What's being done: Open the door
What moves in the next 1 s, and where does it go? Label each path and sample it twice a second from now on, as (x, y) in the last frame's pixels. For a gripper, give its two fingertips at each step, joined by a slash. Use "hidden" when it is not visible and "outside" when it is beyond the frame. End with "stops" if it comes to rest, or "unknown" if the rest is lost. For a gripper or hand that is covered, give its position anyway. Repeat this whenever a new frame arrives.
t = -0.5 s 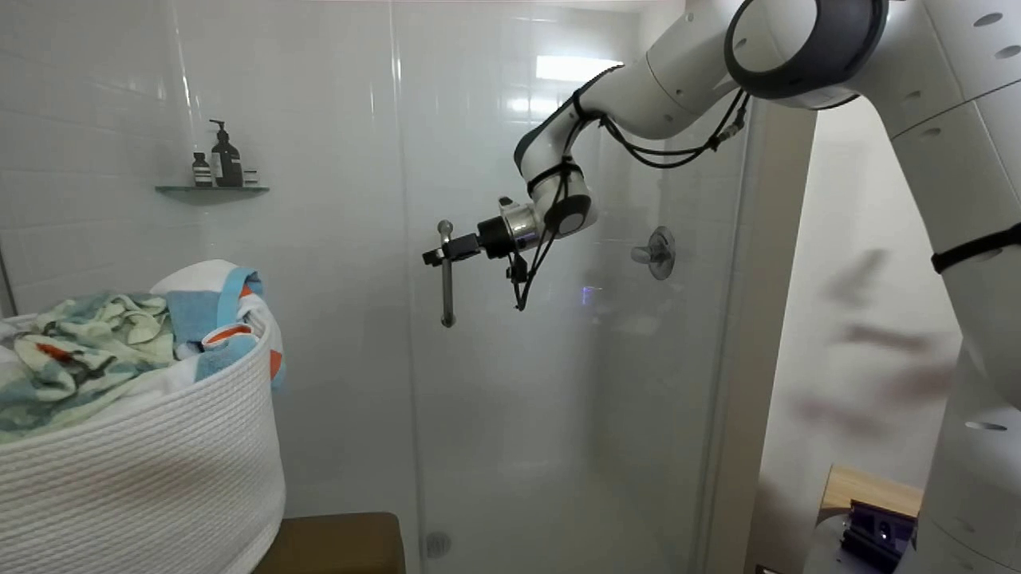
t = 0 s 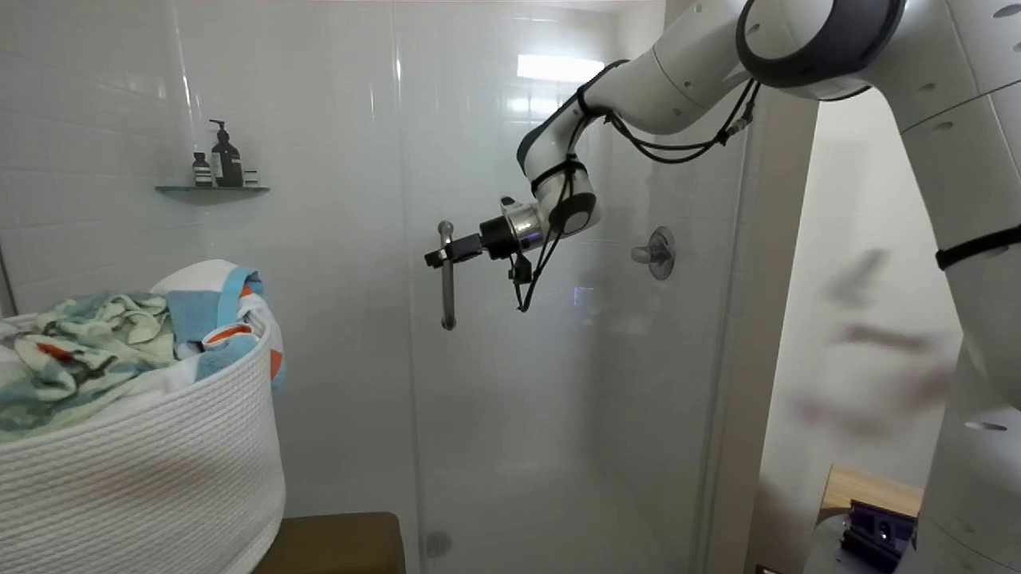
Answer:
gripper: (431, 266)/(427, 262) (439, 274)/(441, 270) (453, 282)/(463, 278)

